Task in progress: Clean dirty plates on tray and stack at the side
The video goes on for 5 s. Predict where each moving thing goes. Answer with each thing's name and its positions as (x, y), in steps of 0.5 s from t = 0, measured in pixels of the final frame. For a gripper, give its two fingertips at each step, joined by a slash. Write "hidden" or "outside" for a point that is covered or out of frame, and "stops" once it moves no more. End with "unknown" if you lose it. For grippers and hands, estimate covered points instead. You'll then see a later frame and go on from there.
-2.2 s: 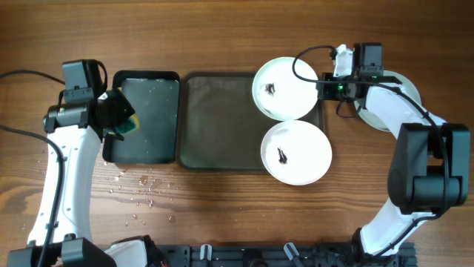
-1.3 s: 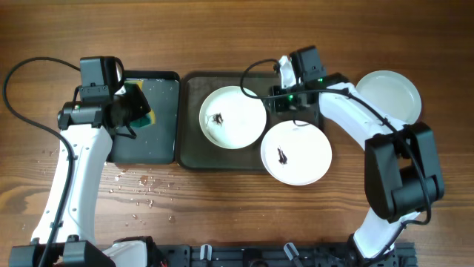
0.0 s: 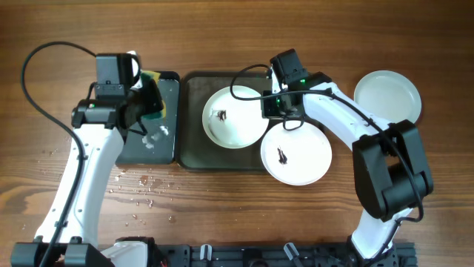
yellow and green sponge: (153, 95) (154, 88) (193, 94) (217, 98) (216, 102) (214, 105) (215, 107) (224, 106) (240, 108) (218, 125) (213, 109)
robot's left gripper: (150, 94)/(150, 94) (152, 85)/(152, 85) (201, 84)/(201, 84) (218, 96)/(218, 96) (219, 100)/(219, 100) (217, 102)/(217, 102) (215, 104)/(215, 104) (228, 106)/(228, 106) (244, 103)/(244, 103) (222, 127)/(222, 127) (208, 109)/(208, 109)
robot's right gripper: (267, 111)/(267, 111) (250, 113)/(260, 113) (257, 106)/(267, 105) (265, 112)/(271, 111) (262, 114)/(264, 114) stops

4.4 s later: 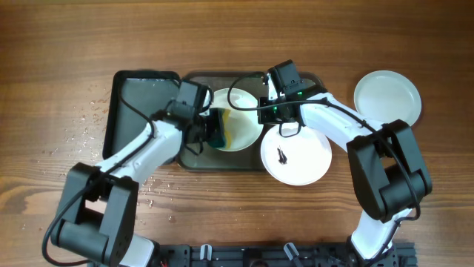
pale green plate: (231, 119) (230, 117) (229, 116) (227, 117) (224, 122) (224, 125) (222, 125) (221, 125) (222, 124) (225, 120) (226, 99)
yellow and green sponge: (219, 128) (214, 112) (209, 96) (211, 88) (218, 85) (218, 93) (202, 87) (133, 128) (147, 129) stops
robot's left gripper: (221, 129)/(221, 129) (209, 112)/(210, 112) (208, 97)/(208, 97) (210, 85)/(210, 85) (221, 76)/(221, 76) (220, 91)/(220, 91) (215, 84)/(215, 84) (127, 131)/(127, 131) (144, 127)/(145, 127) stops
robot's right gripper: (261, 115)/(261, 115) (260, 115)/(260, 115) (260, 115)/(260, 115) (260, 113)/(260, 113) (253, 116)/(253, 116) (253, 116)/(253, 116) (246, 114)/(259, 114) (246, 113)/(262, 113) (252, 115)/(257, 115) (253, 114)/(253, 114) (259, 107)/(259, 107)

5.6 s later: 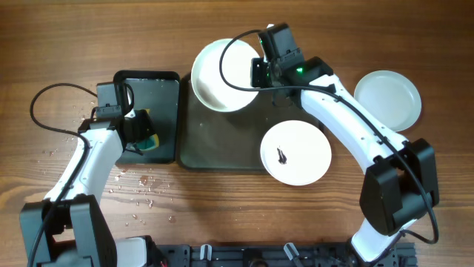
pale green plate: (227, 75) (189, 58) (147, 62) (124, 53) (127, 50) (170, 62) (271, 62) (374, 80) (388, 100) stops
yellow and green sponge: (145, 131) (136, 128) stops
robot's left gripper: (143, 129)/(143, 129) (132, 127)/(132, 127) (126, 128)/(126, 128) stops
robot's right gripper: (260, 69)/(260, 69) (225, 51)/(225, 51) (182, 49)/(183, 49) (152, 40)/(152, 40) (155, 38)/(155, 38) (188, 58)/(188, 58) (310, 58)/(311, 58) (418, 107)/(418, 107) (406, 105)/(423, 120) (328, 127)/(349, 132) (329, 156)/(335, 157)

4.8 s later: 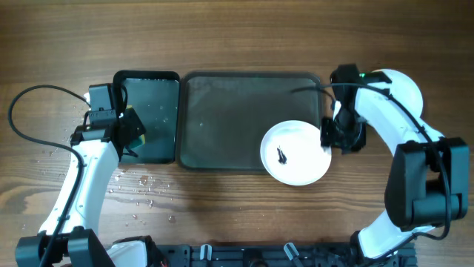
white plate: (296, 152) (292, 148) (272, 127) (257, 117) (247, 116) (241, 114) (238, 112) stops
yellow and green sponge: (133, 128) (133, 128) (133, 128) (133, 128) (133, 128) (133, 128) (133, 127) (133, 114) (133, 98) (153, 91) (178, 86)
robot's left gripper: (125, 128)/(127, 127) (125, 128)/(127, 127) (125, 128)/(127, 127) (125, 128)/(127, 127) (125, 128)/(127, 127) (125, 128)/(127, 127) (125, 128)/(127, 126) (136, 112)/(136, 112) (124, 80)/(124, 80) (154, 83)/(154, 83) (187, 80)/(187, 80)
robot's right gripper: (326, 150)/(341, 152) (326, 159)/(330, 160) (305, 133)/(306, 133) (280, 115)/(280, 115) (272, 104)/(284, 105) (273, 107)/(280, 106) (272, 111)/(272, 111) (268, 113)/(268, 113) (268, 108)/(276, 107) (269, 106)/(275, 106) (267, 107)/(271, 107)

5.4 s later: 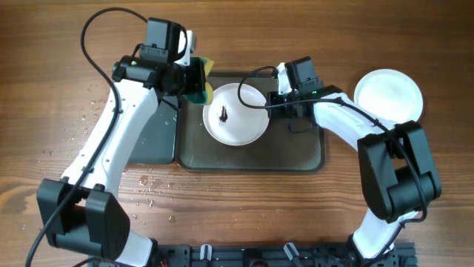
yellow and green sponge: (199, 82) (204, 83) (208, 85) (214, 89) (212, 97) (210, 105) (215, 111) (218, 110) (225, 90) (225, 72) (225, 76)
robot's left gripper: (202, 80)/(202, 80) (209, 82)/(209, 82) (211, 84)/(211, 84) (216, 87)/(217, 87) (211, 99)/(211, 99) (210, 104)/(210, 103) (216, 110)/(216, 110) (220, 112)/(220, 112) (228, 88)/(228, 88) (227, 71)/(227, 71) (229, 77)/(229, 77)
robot's right gripper: (267, 107)/(268, 107) (266, 109)/(268, 109) (268, 113)/(268, 113) (260, 116)/(260, 116) stops

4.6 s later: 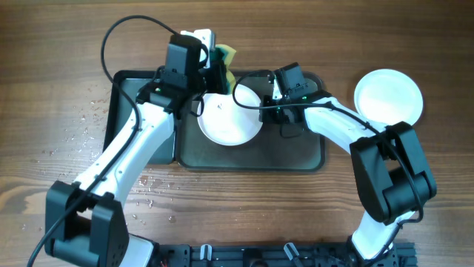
yellow and green sponge: (224, 69) (225, 77) (226, 86) (218, 90) (205, 91) (213, 101) (221, 108) (230, 112) (239, 116) (194, 83) (134, 111)
robot's left gripper: (225, 69)/(225, 69) (230, 79)/(230, 79) (230, 80)/(230, 80) (223, 98)/(223, 98) (207, 87)/(207, 87) (221, 101)/(221, 101) (216, 108)/(216, 108) (220, 114)/(220, 114) (244, 116)/(244, 116) (194, 83)/(194, 83) (133, 108)/(133, 108)

